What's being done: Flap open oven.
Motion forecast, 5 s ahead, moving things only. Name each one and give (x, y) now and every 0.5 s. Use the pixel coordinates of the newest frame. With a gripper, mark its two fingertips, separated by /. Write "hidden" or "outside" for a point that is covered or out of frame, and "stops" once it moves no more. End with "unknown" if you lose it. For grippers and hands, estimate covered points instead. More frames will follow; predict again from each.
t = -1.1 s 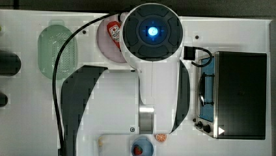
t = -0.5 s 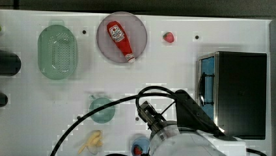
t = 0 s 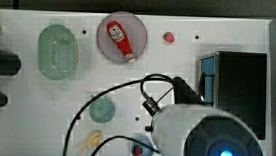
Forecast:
blue oven door with black handle: (207, 89) (207, 89) (207, 89) (207, 89) (207, 89) (207, 89) (205, 89) (195, 88) (186, 88) (183, 87) (183, 87)
gripper: (165, 124)/(157, 115) (182, 115)/(174, 109) (215, 100)/(207, 96) (223, 90)/(215, 89) (213, 92)/(206, 92) (216, 90)/(209, 90) (210, 88)/(203, 88) (194, 86)/(188, 87) (172, 89)/(168, 90) (167, 88)/(164, 89) (166, 86)/(162, 86)

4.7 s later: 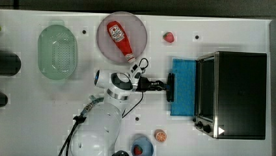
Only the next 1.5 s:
gripper: (167, 88)/(164, 89) (161, 83)/(157, 82) (149, 68)/(143, 65) (157, 66)/(151, 61)

